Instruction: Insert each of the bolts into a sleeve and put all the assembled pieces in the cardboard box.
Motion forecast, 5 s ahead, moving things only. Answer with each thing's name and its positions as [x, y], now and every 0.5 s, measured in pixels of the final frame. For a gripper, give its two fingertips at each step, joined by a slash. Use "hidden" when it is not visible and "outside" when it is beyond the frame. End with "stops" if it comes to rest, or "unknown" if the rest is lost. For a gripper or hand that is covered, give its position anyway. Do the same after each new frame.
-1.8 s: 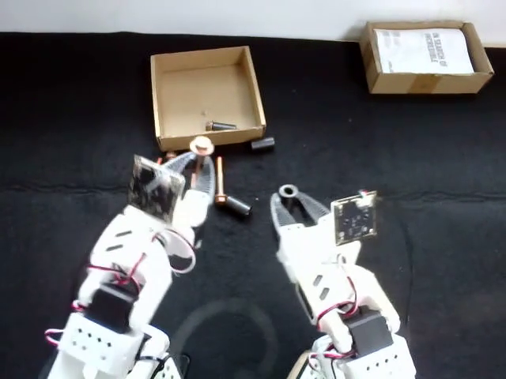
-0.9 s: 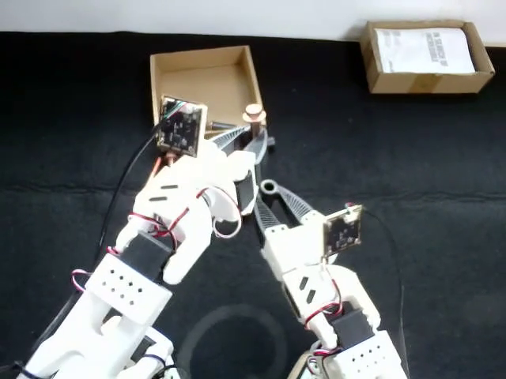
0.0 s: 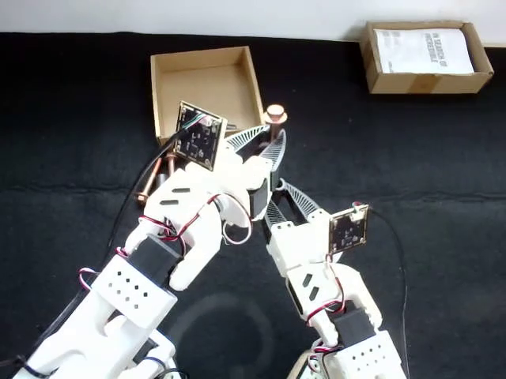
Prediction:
copper bolt: [275, 134] [281, 148] [280, 163] [276, 181] [275, 194] [272, 163] [269, 132] [255, 103] hidden hidden hidden
dark metal sleeve: [278, 191] [278, 192] [277, 193] [277, 195] [275, 197] [272, 166] [269, 135] [255, 107] hidden hidden hidden
left gripper: [269, 126]/[284, 130] [276, 141]/[289, 145] [274, 156]/[287, 160] [263, 177]/[282, 184] [244, 197]/[279, 210] [202, 200]/[225, 207] [160, 203]/[172, 205] [144, 194]/[151, 195] [147, 198]/[154, 199] [149, 204]/[156, 204] [149, 204]/[156, 204]
right gripper: [266, 193]/[285, 184] [266, 193]/[287, 185] [266, 194]/[287, 186] [265, 193]/[287, 186] [263, 189]/[286, 186] [259, 162]/[283, 159] [256, 136]/[280, 132] [247, 114]/[266, 107] [236, 106]/[252, 97] [225, 112]/[241, 102] [217, 116]/[235, 105]

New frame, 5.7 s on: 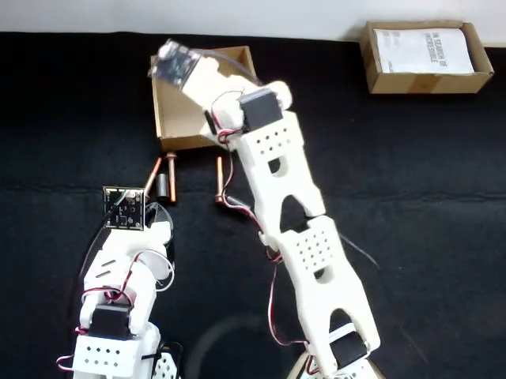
dark metal sleeve: [238, 207] hidden hidden hidden hidden hidden [257, 121] [335, 179] [341, 237] hidden hidden
left gripper: [149, 204]/[156, 204] [145, 204]/[152, 204] [145, 205]/[153, 205] [145, 205]/[153, 205] [145, 205]/[153, 205] [145, 205]/[153, 205] [146, 210]/[153, 210] [140, 226]/[147, 226] [138, 208]/[149, 208] [157, 171]/[173, 174] [160, 166]/[178, 168]
right gripper: [211, 117]/[234, 104] [218, 148]/[239, 135] [229, 199]/[248, 185] [230, 212]/[247, 196] [232, 210]/[242, 197] [240, 168]/[251, 157] [253, 137]/[270, 123] [321, 190]/[345, 177] [332, 246]/[353, 238] [359, 258]/[383, 252] [363, 253]/[387, 248]

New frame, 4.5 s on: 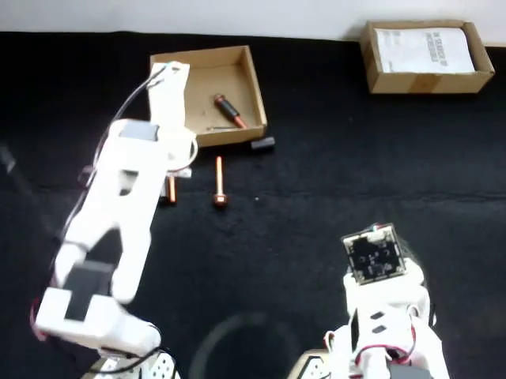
copper bolt: [172, 176] [172, 176] [172, 176] [172, 176] [172, 176] [172, 176] [174, 175] [185, 162] [192, 140] [198, 128] [224, 135]
dark metal sleeve: hidden hidden hidden hidden hidden hidden hidden hidden [364, 194] [328, 193] [301, 199]
left gripper: [158, 169]/[175, 171] [161, 166]/[178, 168] [162, 162]/[181, 164] [163, 161]/[184, 164] [162, 167]/[188, 169] [160, 168]/[183, 170] [167, 166]/[181, 167] [182, 152]/[191, 154] [188, 127]/[199, 129] [192, 113]/[206, 114] [217, 122]/[231, 124]
right gripper: [361, 258]/[385, 253] [363, 253]/[387, 248] [364, 249]/[388, 245] [364, 249]/[388, 245] [364, 249]/[388, 245] [364, 247]/[388, 242] [363, 240]/[387, 235] [365, 216]/[389, 214] [351, 192]/[375, 194] [315, 190]/[338, 193] [288, 198]/[310, 198]

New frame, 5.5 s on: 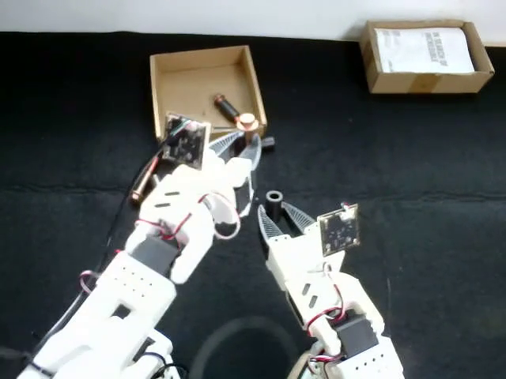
copper bolt: [249, 141] [261, 143] [274, 144] [270, 156] [271, 156] [273, 156] [275, 156] [276, 155] [277, 156] [282, 160] [279, 164]
left gripper: [243, 132]/[257, 134] [255, 134]/[270, 137] [268, 137]/[282, 140] [264, 149]/[278, 152] [266, 149]/[280, 152] [267, 148]/[281, 151] [269, 148]/[283, 151] [269, 147]/[283, 150] [271, 147]/[285, 150] [277, 152]/[290, 156] [272, 156]/[288, 159]

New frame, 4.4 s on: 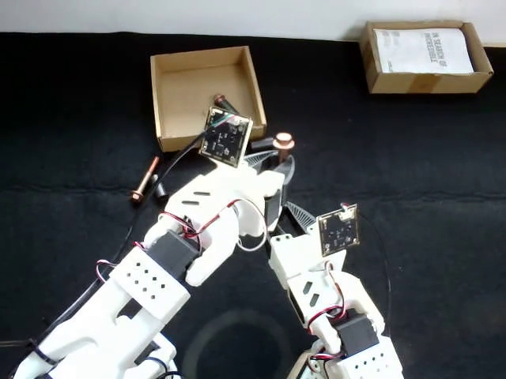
copper bolt: [283, 160] [280, 161] [278, 178] [275, 195] [277, 207] [294, 187] [306, 131] hidden hidden hidden hidden
dark metal sleeve: [277, 205] [277, 205] [276, 206] [275, 208] [277, 209] [294, 191] [306, 135] hidden hidden hidden hidden
left gripper: [277, 152]/[291, 156] [274, 152]/[289, 156] [263, 168]/[286, 175] [251, 185]/[283, 195] [234, 203]/[268, 214] [191, 220]/[203, 223] [143, 204]/[151, 204] [133, 203]/[140, 203] [123, 202]/[130, 202] stops
right gripper: [265, 207]/[286, 202] [265, 208]/[285, 203] [264, 209]/[285, 203] [263, 209]/[284, 203] [266, 208]/[287, 202] [281, 188]/[303, 184] [281, 133]/[306, 130] [239, 122]/[257, 115] [197, 112]/[209, 100] [182, 113]/[191, 95] [203, 118]/[221, 101]

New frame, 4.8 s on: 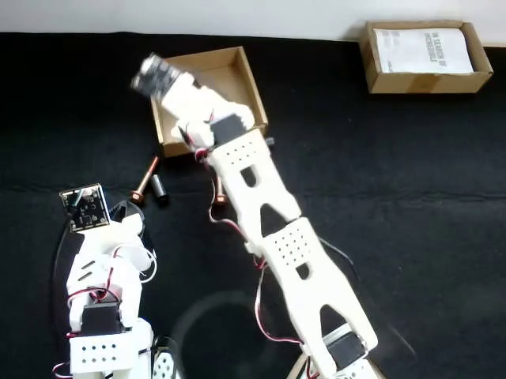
dark metal sleeve: [263, 144] hidden hidden hidden hidden hidden [311, 68] [388, 132] hidden hidden hidden
left gripper: [121, 202]/[128, 201] [121, 202]/[128, 201] [118, 202]/[125, 202] [113, 203]/[120, 202] [111, 204]/[119, 203] [112, 204]/[119, 204] [113, 207]/[120, 206] [113, 209]/[120, 208] [125, 217]/[132, 217] [137, 215]/[145, 215] [152, 186]/[166, 189]
right gripper: [186, 116]/[202, 96] [228, 121]/[248, 108] [251, 143]/[271, 129] [255, 154]/[269, 137] [258, 153]/[268, 138] [263, 139]/[275, 127] [292, 97]/[310, 85] [377, 145]/[401, 136] [462, 249]/[484, 253] [501, 285]/[504, 304] outside

